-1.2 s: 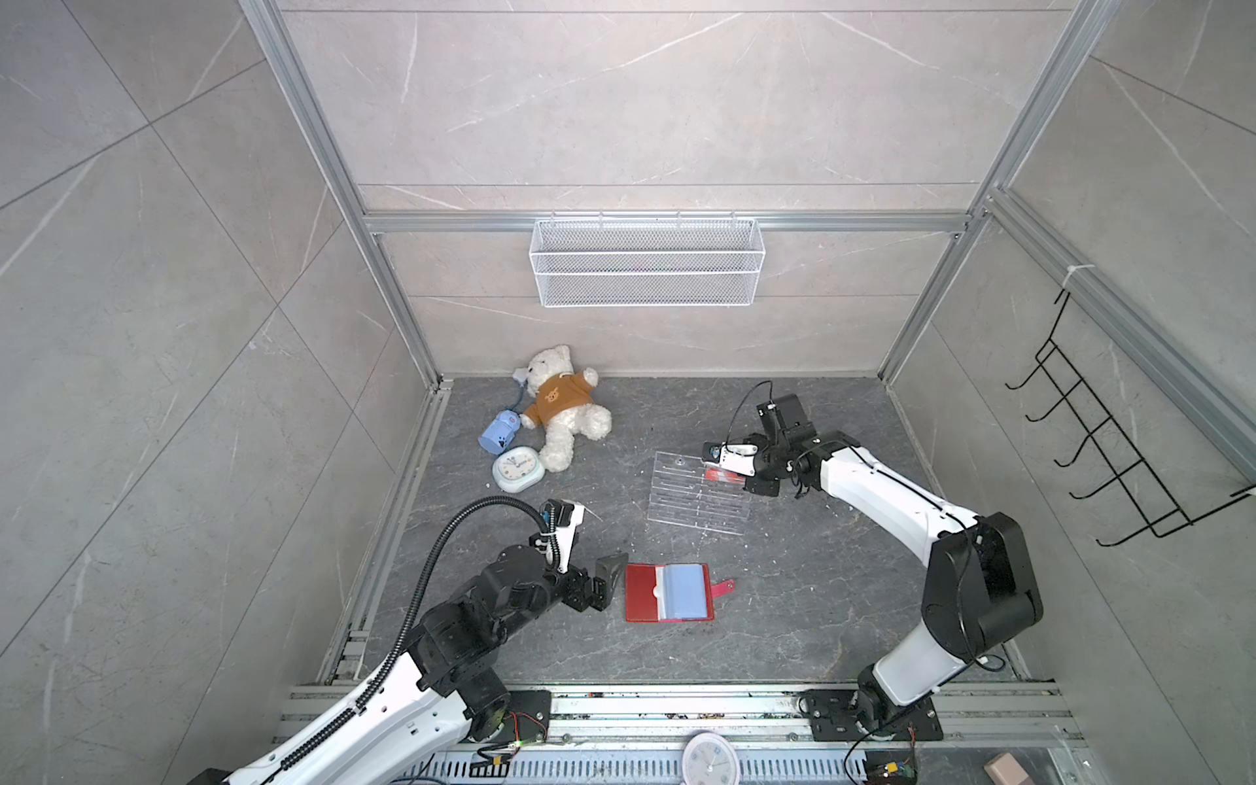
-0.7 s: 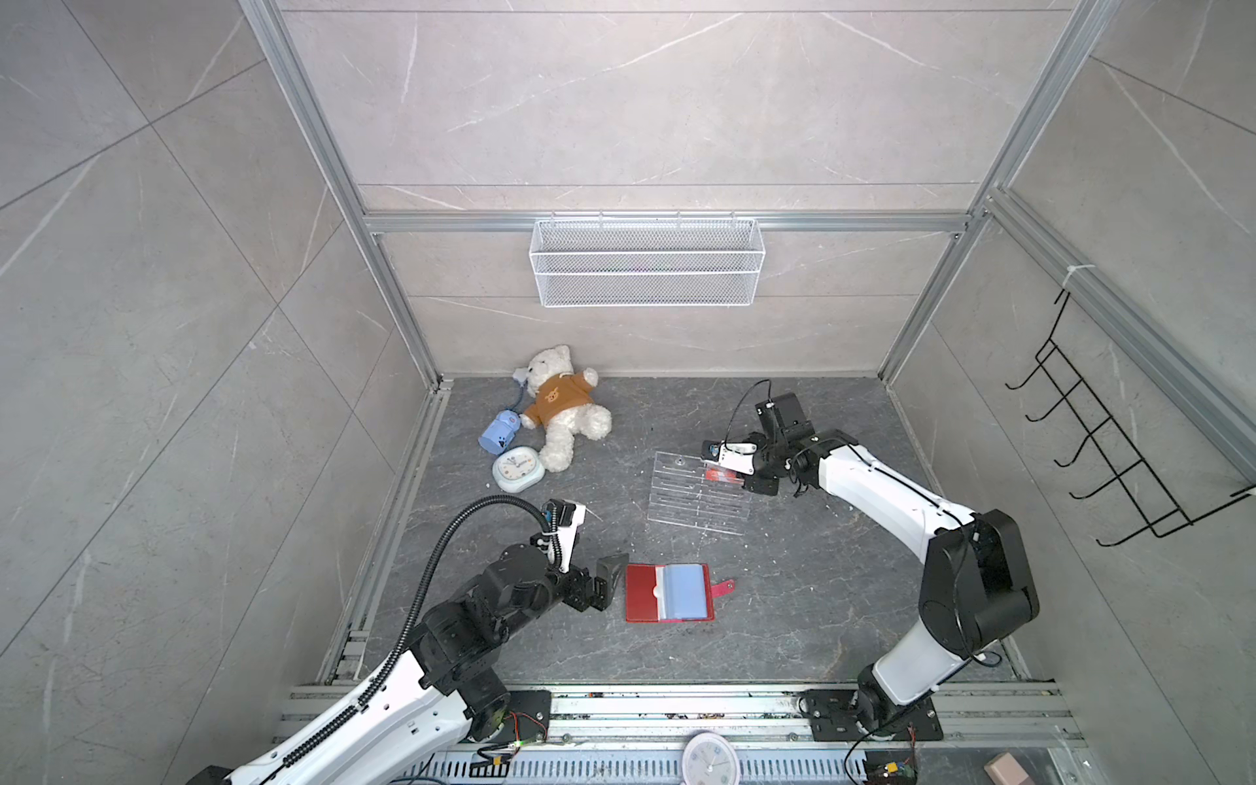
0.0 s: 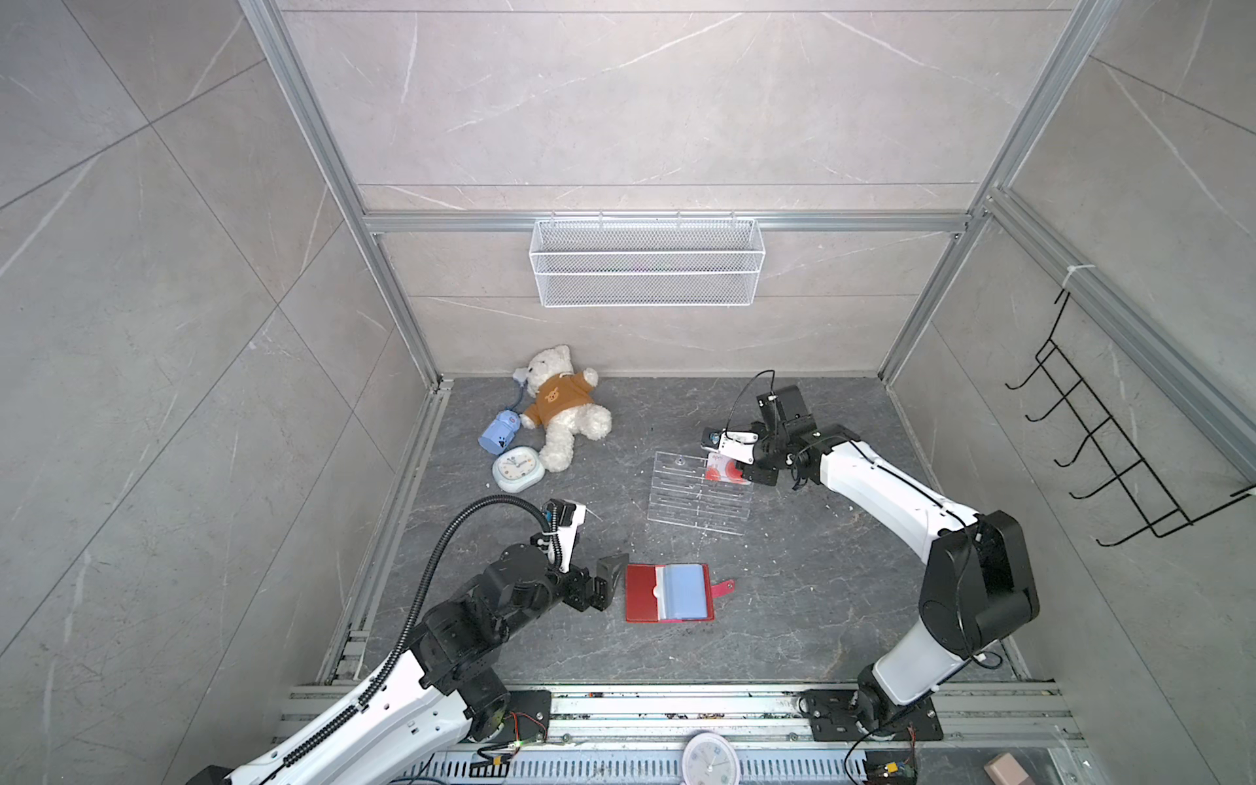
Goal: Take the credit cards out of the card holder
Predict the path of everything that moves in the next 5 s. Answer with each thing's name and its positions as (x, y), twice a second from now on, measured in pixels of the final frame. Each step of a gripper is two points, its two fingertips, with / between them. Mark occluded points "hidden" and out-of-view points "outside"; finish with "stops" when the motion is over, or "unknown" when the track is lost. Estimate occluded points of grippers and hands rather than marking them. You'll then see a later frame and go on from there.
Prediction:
right gripper: (732, 469)/(734, 459) (750, 442)/(756, 432) (775, 451)/(771, 430) (764, 466)/(761, 446) (758, 470)/(756, 451) (751, 472)/(749, 455) (748, 469)/(745, 451) (746, 467)/(742, 447) (746, 467)/(742, 447) (771, 460)/(769, 437) (792, 475)/(789, 449)

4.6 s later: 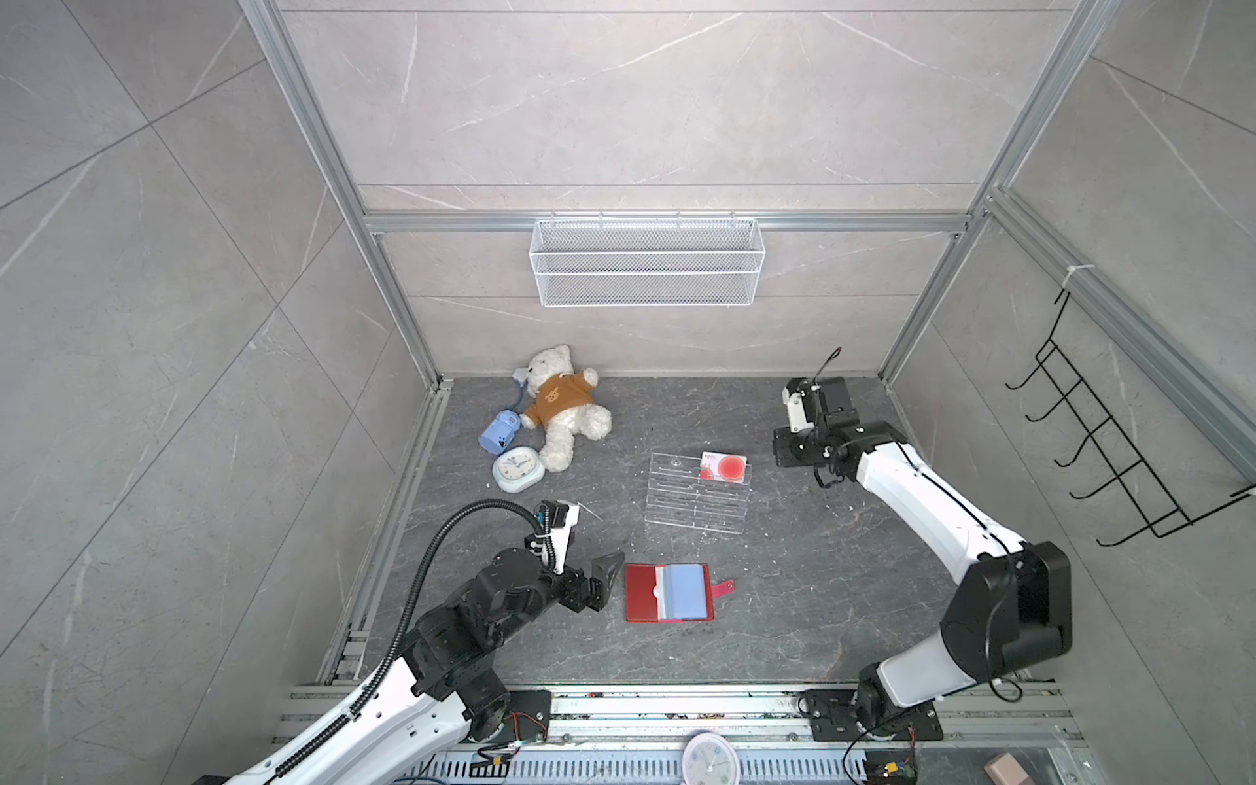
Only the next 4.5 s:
left gripper: (622, 551)/(612, 573) (603, 544)/(595, 565) (574, 528)/(575, 541) (553, 511)/(561, 520) (538, 492)/(549, 506) (527, 491)/(537, 503) (531, 495)/(541, 507) (528, 499)/(536, 512) stops
right gripper: (775, 459)/(773, 436) (795, 477)/(791, 451) (809, 480)/(804, 456) (811, 495)/(809, 471) (802, 515)/(802, 491) (793, 519)/(794, 495) (786, 521)/(788, 497) (794, 511)/(799, 485) (802, 501)/(810, 474) (799, 500)/(807, 473)

